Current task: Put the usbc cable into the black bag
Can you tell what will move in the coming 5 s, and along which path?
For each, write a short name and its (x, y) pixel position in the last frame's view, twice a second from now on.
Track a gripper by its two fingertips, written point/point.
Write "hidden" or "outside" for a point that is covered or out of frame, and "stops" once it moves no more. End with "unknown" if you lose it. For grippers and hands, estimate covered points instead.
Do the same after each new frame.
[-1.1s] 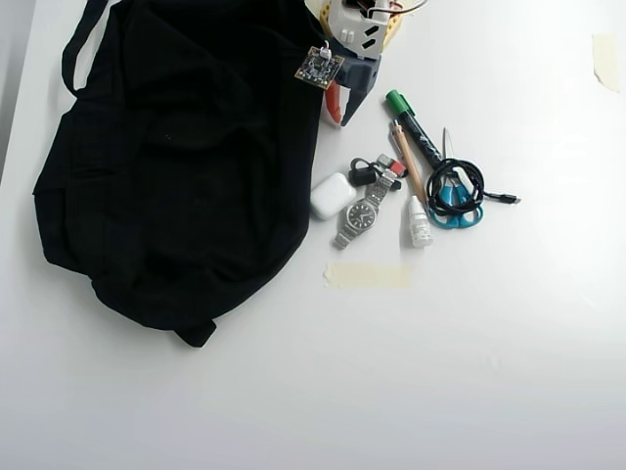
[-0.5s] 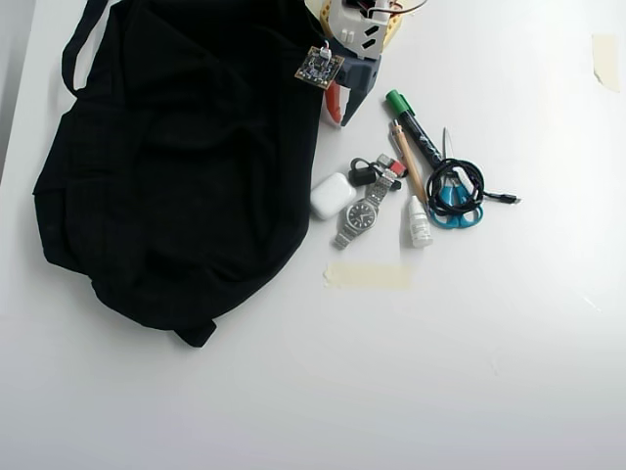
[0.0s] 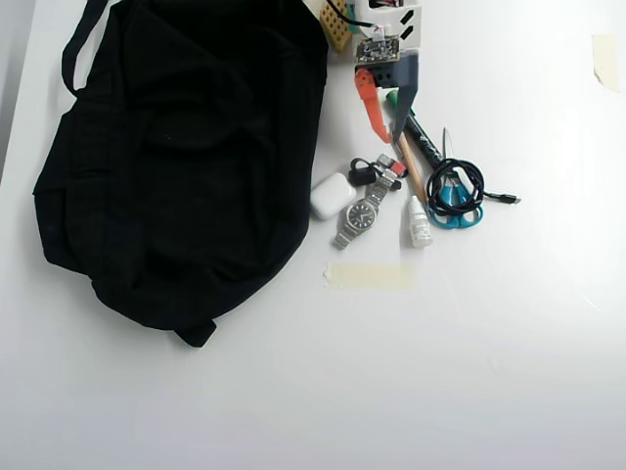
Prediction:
coiled black USB-C cable: (459, 187) (459, 187) (459, 187) (459, 187) (459, 188) (465, 189) (473, 189) (484, 184) (492, 165) (411, 132) (272, 125)
blue-handled scissors: (454, 195) (454, 195) (454, 195) (454, 195) (454, 195) (460, 195) (470, 194) (476, 198) stops
green-capped marker: (417, 132) (417, 132) (417, 132) (417, 132) (417, 133) (429, 132) (448, 130) hidden hidden (462, 117) (462, 117)
wooden pen: (411, 166) (411, 166) (411, 166) (411, 166) (411, 166) (419, 165) (433, 163) hidden (448, 161) stops
orange and grey gripper: (387, 142)/(395, 142) (389, 140)/(416, 152) (391, 138)/(436, 162) (405, 148)/(450, 178) (411, 160)/(453, 188) (418, 169)/(452, 190) (430, 178)/(452, 189) (450, 178)/(459, 183) (455, 168)/(464, 171) (379, 127)/(389, 130) (247, 107)/(256, 116)

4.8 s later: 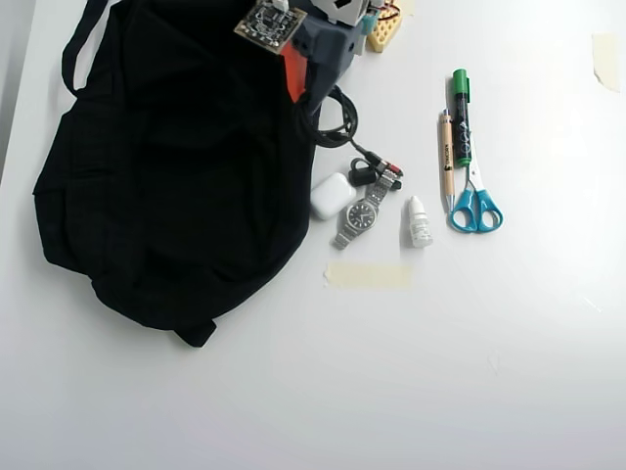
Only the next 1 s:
coiled black USB-C cable: (329, 119) (188, 134) (178, 169)
orange and grey gripper: (298, 108)/(308, 115) (169, 106)/(178, 117) (294, 106)/(301, 111)

